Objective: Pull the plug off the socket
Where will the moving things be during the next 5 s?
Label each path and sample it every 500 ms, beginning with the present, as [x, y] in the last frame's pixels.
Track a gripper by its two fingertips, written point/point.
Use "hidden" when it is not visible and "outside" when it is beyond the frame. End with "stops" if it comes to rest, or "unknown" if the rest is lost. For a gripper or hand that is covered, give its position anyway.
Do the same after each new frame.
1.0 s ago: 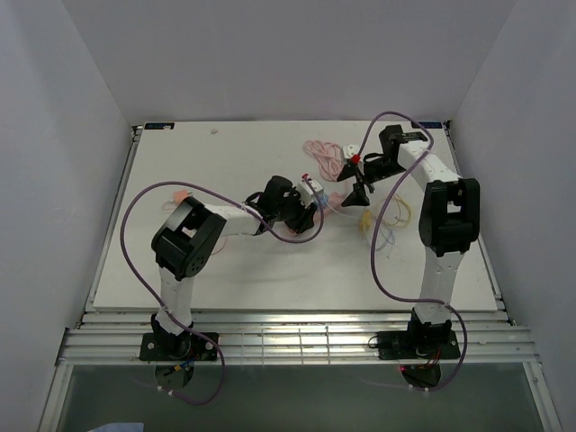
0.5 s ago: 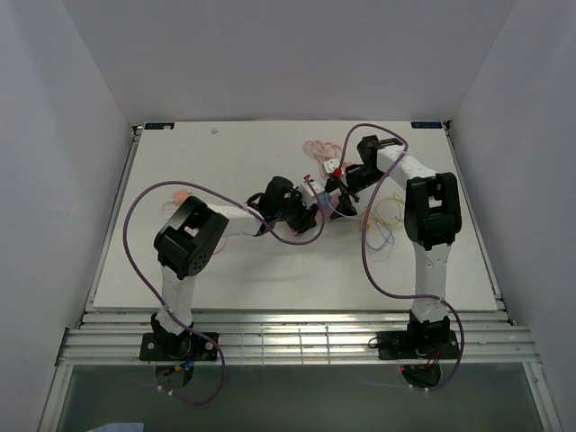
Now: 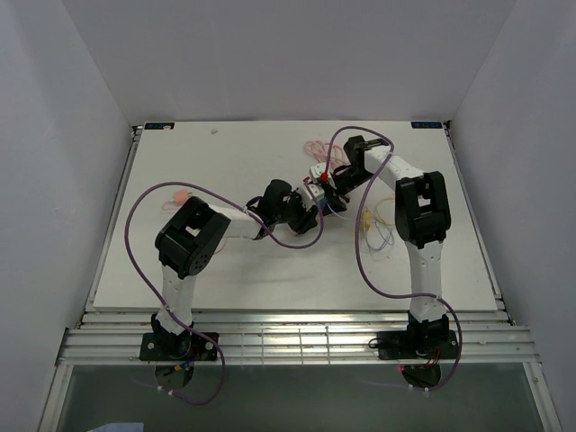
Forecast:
blue plug: [326, 202] [327, 203] [331, 203] [334, 204] [339, 207] [340, 206] [345, 204] [349, 200] [355, 184] hidden hidden
pink power strip: [318, 215] [320, 216] [326, 217] [331, 218] [333, 219] [334, 219] [337, 219] [338, 218] [335, 217] [324, 217] [317, 217]
yellow plug: [365, 220] [366, 220] [367, 220] [367, 220] [366, 219] [365, 219] [367, 220] [367, 221] [367, 218] [369, 207] [367, 200]
robot's left gripper: [310, 214]/[318, 225] [311, 214]/[318, 225] [317, 216]/[324, 227] [318, 216]/[324, 227] [321, 217]/[327, 228] [322, 217]/[328, 229] [325, 218]/[331, 230] [325, 217]/[331, 229] [323, 216]/[330, 226] [311, 217]/[321, 227] [298, 217]/[317, 231]
robot's right gripper: [322, 215]/[317, 202] [320, 210]/[317, 202] [327, 212]/[324, 203] [325, 209]/[325, 201] [330, 217]/[328, 207] [332, 215]/[331, 205] [336, 212]/[336, 204] [341, 214]/[339, 205] [362, 154]/[368, 146] [409, 123]/[420, 120] [406, 196]/[416, 197]

